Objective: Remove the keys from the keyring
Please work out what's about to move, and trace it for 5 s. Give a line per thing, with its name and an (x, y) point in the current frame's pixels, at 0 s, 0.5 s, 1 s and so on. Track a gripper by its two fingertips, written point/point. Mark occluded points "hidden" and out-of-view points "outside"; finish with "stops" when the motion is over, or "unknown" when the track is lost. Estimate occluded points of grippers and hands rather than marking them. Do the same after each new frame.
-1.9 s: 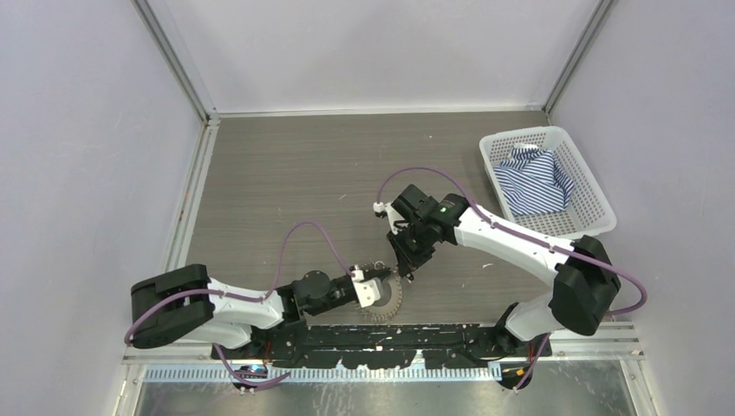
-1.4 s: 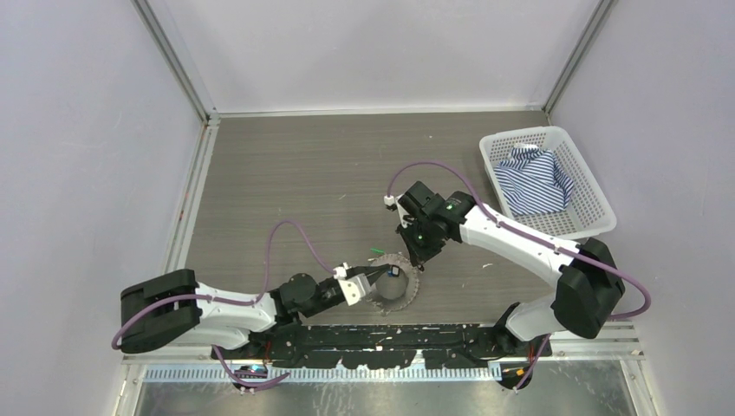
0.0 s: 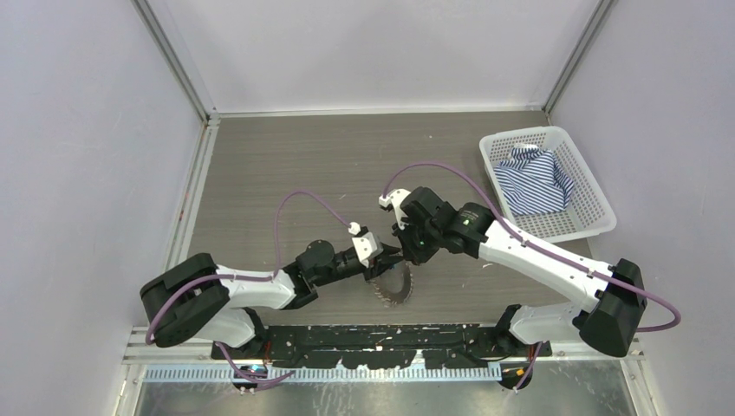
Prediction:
large metal keyring disc with tagged keys: (392, 279) (392, 279) (393, 282) (393, 290) (394, 297) (389, 291) (384, 281) (383, 273) (385, 271) stops
robot's left gripper: (401, 251)/(404, 257) (399, 252)/(402, 259) (400, 253)/(401, 256) (402, 263)/(402, 264) (403, 268)/(403, 269) (396, 265)/(396, 266) (393, 264)/(394, 265) (391, 266)/(391, 266) (387, 250)/(390, 256) (393, 256)/(396, 267) (398, 257)/(401, 266)
robot's right gripper: (407, 256)/(408, 256) (407, 256)/(408, 255) (406, 258)/(407, 257) (410, 264)/(411, 263) (411, 273)/(413, 272) (408, 270)/(409, 270) (405, 264)/(406, 263) (416, 244)/(417, 244) (412, 250)/(412, 250) (404, 260)/(405, 259) (403, 261)/(404, 260)

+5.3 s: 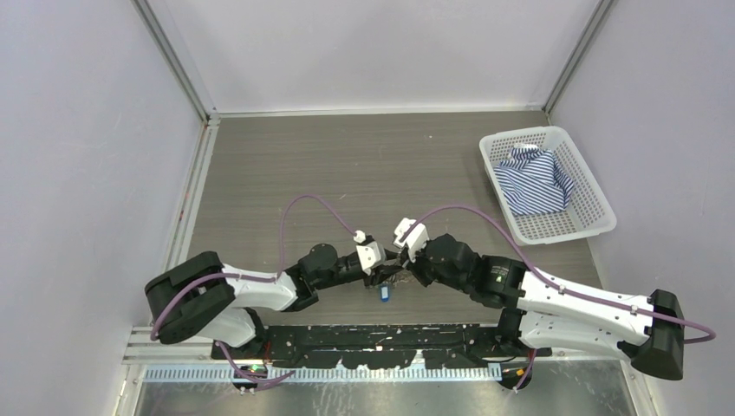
large metal keyring disc with tagged keys: (392, 274) (394, 274) (396, 275) (396, 272) (396, 272) (394, 269) (394, 268) (394, 262) (393, 240) (392, 219) (390, 209)
robot's left gripper: (401, 256)/(404, 266) (405, 257)/(409, 269) (407, 256)/(411, 268) (403, 257)/(407, 272) (401, 249)/(406, 267) (400, 254)/(405, 271) (401, 253)/(405, 268) (403, 258)/(404, 260) (403, 239)/(404, 243) (398, 213)/(400, 216) (394, 207)/(396, 211)
robot's right gripper: (403, 260)/(404, 260) (406, 260)/(406, 260) (408, 258)/(409, 258) (408, 254)/(409, 253) (405, 254)/(405, 253) (403, 253)/(404, 252) (402, 255)/(403, 255) (403, 256)/(404, 255) (405, 254)/(407, 252) (402, 251)/(413, 240) (403, 241)/(416, 228)

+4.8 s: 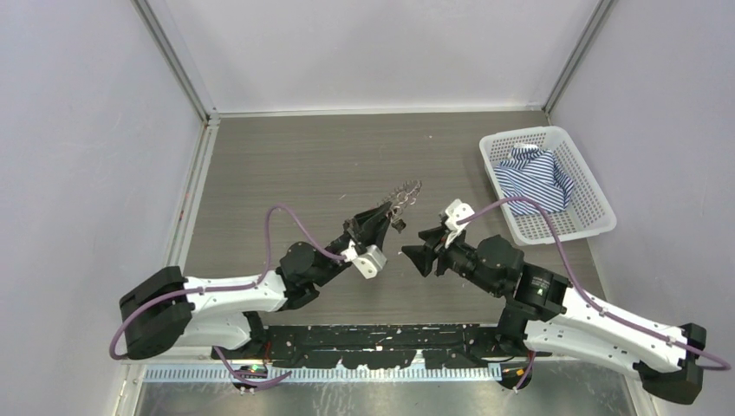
large metal keyring disc with tagged keys: (389, 207) (392, 214) (394, 218) (396, 218) stops
robot's left gripper: (394, 205)/(396, 209) (398, 213)/(401, 217) stops
robot's right gripper: (403, 246)/(418, 232) (397, 244)/(405, 229) (398, 226)/(404, 218) (402, 235)/(407, 229) (394, 241)/(401, 229) (388, 240)/(393, 230) (391, 235)/(393, 232) (398, 234)/(399, 232) (402, 229)/(403, 228) (406, 229)/(408, 228) (410, 231)/(412, 229)

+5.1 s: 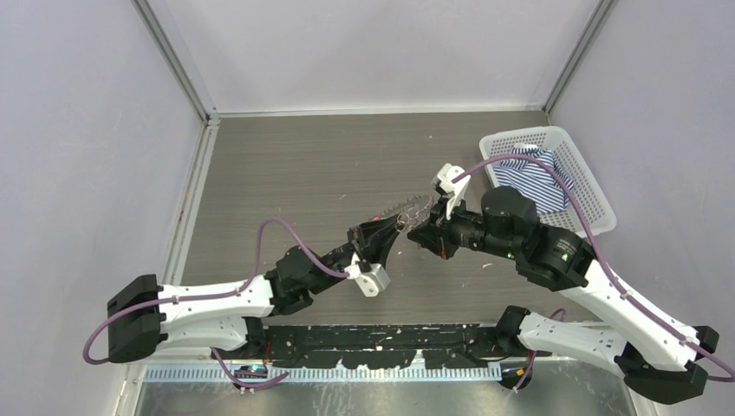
large metal keyring disc with tagged keys: (401, 217) (397, 220) (393, 224) stops
robot's right gripper: (410, 232)/(411, 231) (407, 235)/(408, 233) (404, 233)/(406, 232) (404, 234)/(406, 232) (406, 238)/(407, 236) (404, 235)/(405, 233) (399, 237)/(400, 235) (395, 241)/(396, 240) (403, 235)/(404, 234) stops

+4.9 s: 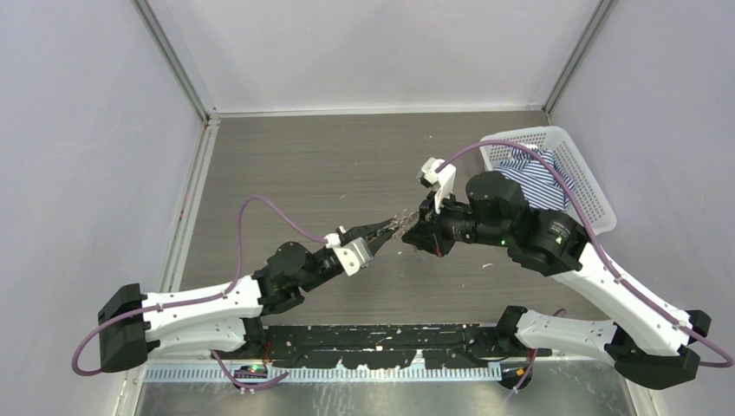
large metal keyring disc with tagged keys: (390, 226) (388, 230) (384, 239) (380, 241) (381, 238) (384, 236) (386, 236) (388, 235) (389, 233) (391, 229) (394, 228)
robot's left gripper: (395, 219)/(397, 223) (396, 222)/(399, 226) (396, 234)/(398, 239) (394, 235)/(396, 239) (389, 233)/(392, 237) (389, 233)/(392, 237) (390, 231)/(393, 236) (397, 231)/(399, 236) (398, 229)/(400, 234) (398, 223)/(400, 227) (399, 220)/(402, 225)
robot's right gripper: (405, 236)/(406, 235) (404, 238)/(405, 236) (401, 243)/(402, 241) (402, 250)/(403, 249) (398, 256)/(400, 253) (399, 256)/(405, 245) (390, 256)/(393, 243) (393, 249)/(395, 238) (393, 243)/(396, 233) (395, 238)/(396, 231) (397, 237)/(399, 229)

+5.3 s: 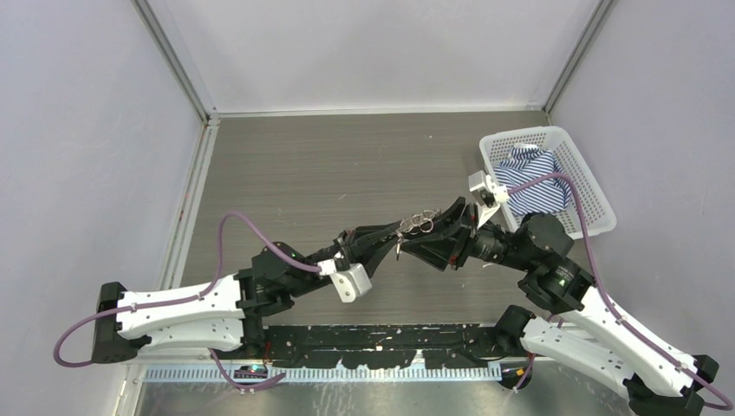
large metal keyring disc with tagged keys: (396, 229) (397, 223) (403, 220) (403, 216) stops
robot's right gripper: (401, 245)/(403, 233) (406, 264)/(407, 247) (412, 260)/(414, 239) (400, 259)/(401, 236) (400, 256)/(400, 235) (398, 254)/(397, 239) (405, 253)/(404, 238) (403, 249)/(403, 237) (403, 243)/(403, 237) (404, 240)/(404, 238) (407, 237)/(407, 235)

